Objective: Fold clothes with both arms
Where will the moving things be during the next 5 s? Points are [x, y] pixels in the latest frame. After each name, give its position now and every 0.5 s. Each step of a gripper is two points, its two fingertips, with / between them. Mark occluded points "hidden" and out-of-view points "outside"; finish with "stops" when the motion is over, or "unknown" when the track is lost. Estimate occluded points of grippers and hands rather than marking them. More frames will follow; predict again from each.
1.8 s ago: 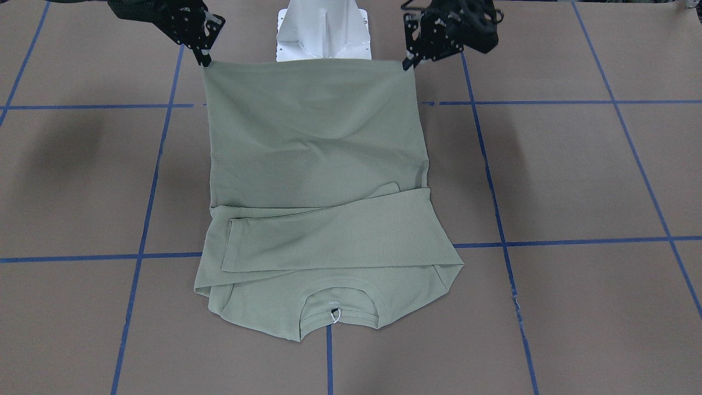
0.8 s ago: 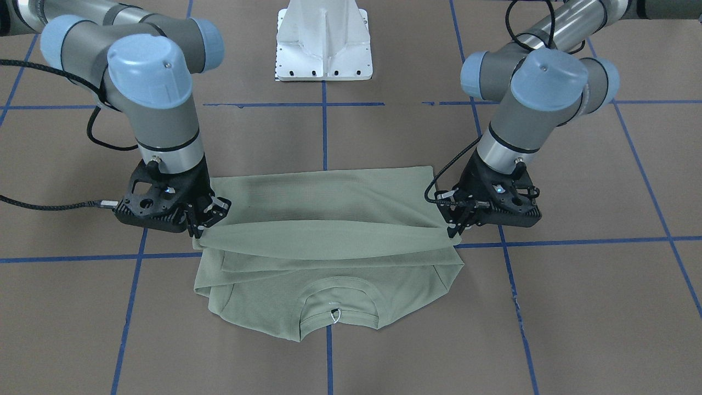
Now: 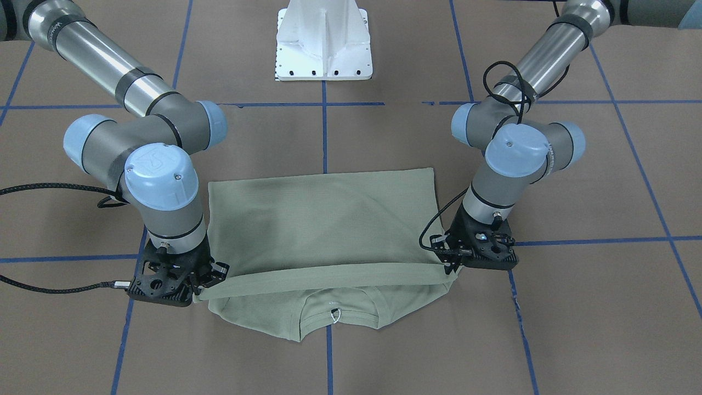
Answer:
green long-sleeve shirt: [327, 246] [327, 246] [328, 246] [328, 246] [328, 246] [328, 246] [328, 246] [336, 247] [345, 249] [383, 269] [411, 284]
robot's left gripper: [449, 271]/[448, 271] [447, 271]/[444, 271] [469, 246]/[432, 235] [472, 201]/[438, 189] [438, 185]/[418, 181] [433, 182]/[415, 178] [431, 180]/[415, 177] [425, 179]/[425, 179] [466, 198]/[465, 198] [525, 271]/[524, 271] [555, 344]/[553, 344]
robot's right gripper: [197, 290]/[196, 290] [199, 293]/[191, 291] [200, 303]/[159, 299] [201, 306]/[152, 301] [200, 306]/[151, 301] [200, 305]/[151, 301] [201, 305]/[151, 301] [200, 305]/[151, 301] [201, 305]/[151, 301] [202, 305]/[153, 301] [208, 305]/[159, 301]

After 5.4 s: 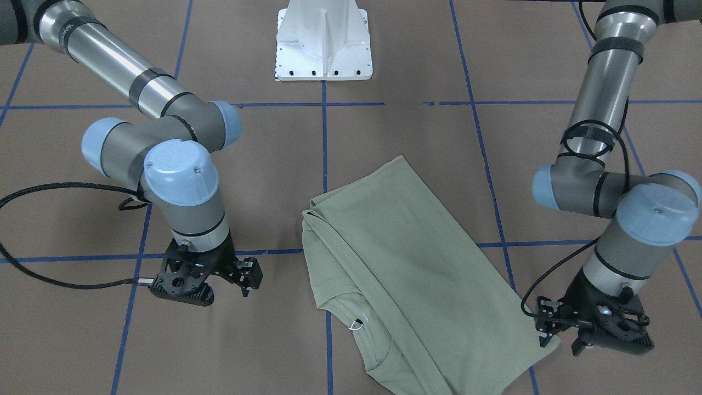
green long-sleeve shirt: [418, 286] [418, 286] [418, 286] [418, 286] [418, 285] [418, 285] [397, 267] [354, 230] [345, 221] stops
robot's left gripper: [569, 351]/[544, 344] [577, 331]/[532, 316] [572, 328]/[527, 313] stops
robot's right gripper: [243, 293]/[198, 285] [302, 260]/[269, 243] [315, 241]/[291, 228] [314, 238]/[294, 228] [310, 237]/[298, 231] [309, 232]/[308, 232] [282, 186]/[281, 186] [275, 124]/[274, 124] [284, 107]/[283, 107] [290, 122]/[266, 119] [305, 134]/[267, 135]

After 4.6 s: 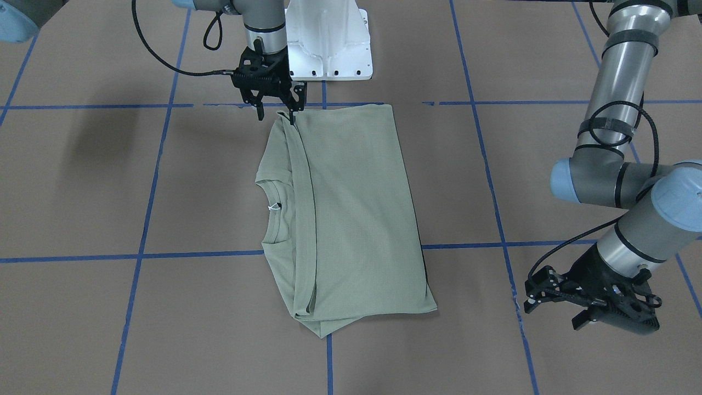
robot's right gripper: [291, 125]/[265, 121] [306, 133]/[268, 135] [305, 117]/[279, 126] [299, 121]/[281, 129] [290, 128]/[289, 128] [277, 129]/[276, 129] [269, 119]/[263, 119] [284, 130]/[254, 131] [297, 181]/[258, 184] [299, 203]/[260, 207] [288, 209]/[250, 213]

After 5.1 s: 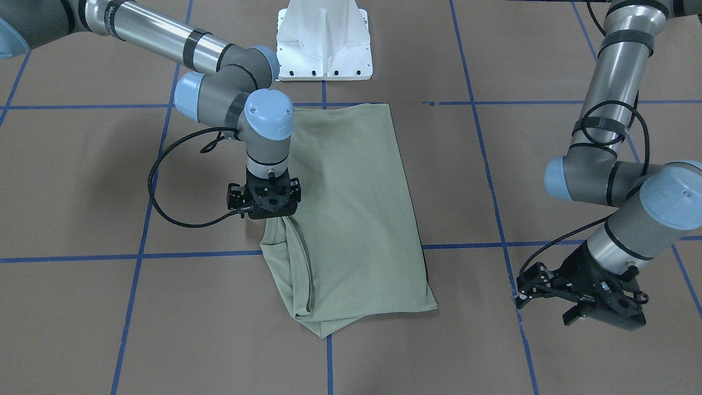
robot's left gripper: [561, 320]/[518, 304] [553, 317]/[510, 302] [519, 298]/[478, 285] [450, 224]/[417, 214] [420, 149]/[392, 139] [405, 123]/[381, 120] [397, 113]/[373, 112] [392, 107]/[367, 105] stops
robot's right gripper: [282, 212]/[244, 216] [236, 230]/[194, 235] [244, 233]/[200, 238] [257, 195]/[216, 195] [261, 152]/[228, 149] [266, 147]/[235, 144] stops

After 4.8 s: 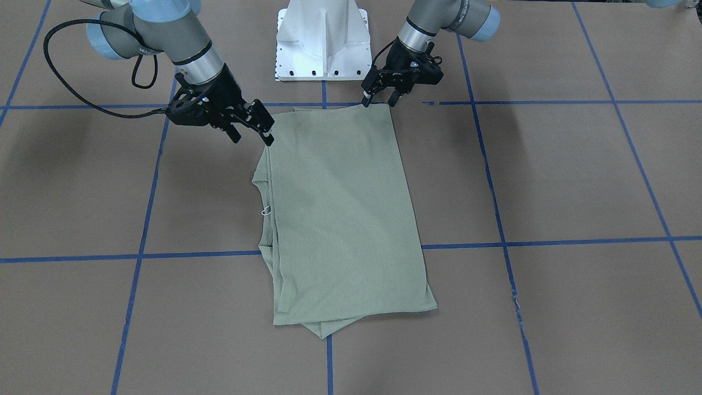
robot's left gripper: [388, 107]/[364, 107] [388, 108]/[364, 107] [386, 109]/[365, 109] [387, 109]/[365, 109] [386, 110]/[366, 110] [373, 111]/[370, 111] stops
robot's right gripper: [270, 145]/[240, 142] [270, 144]/[240, 142] [271, 144]/[241, 142] [272, 143]/[241, 141] [272, 143]/[241, 141] [272, 143]/[242, 141] [278, 138]/[251, 130] [291, 128]/[267, 114] [293, 132]/[270, 117] [294, 133]/[273, 120] [293, 133]/[280, 124]

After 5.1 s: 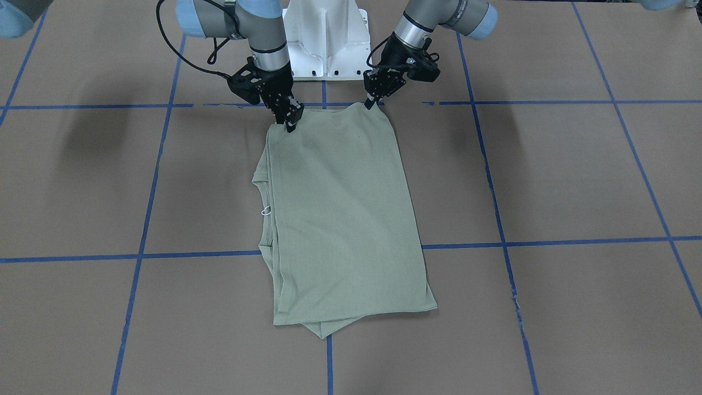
green long-sleeve shirt: [340, 217] [339, 205] [339, 192] [337, 168] [339, 193] [341, 203] [343, 212] stops
robot's left gripper: [368, 109]/[367, 109] [366, 102]/[364, 102] [368, 68]/[366, 68] [378, 55]/[376, 55] [385, 134]/[383, 133] [407, 203]/[405, 203] [411, 228]/[409, 228] [408, 232]/[406, 232] [408, 233]/[403, 233] [441, 239]/[407, 236] [466, 244]/[425, 236]
robot's right gripper: [292, 132]/[281, 125] [288, 127]/[287, 127] [281, 90]/[280, 89] [277, 79]/[276, 78] [282, 145]/[281, 144] [293, 203]/[292, 202] [297, 219]/[296, 219] [291, 229]/[290, 228] [290, 237]/[288, 235] [310, 237]/[282, 227] [337, 208]/[300, 199]

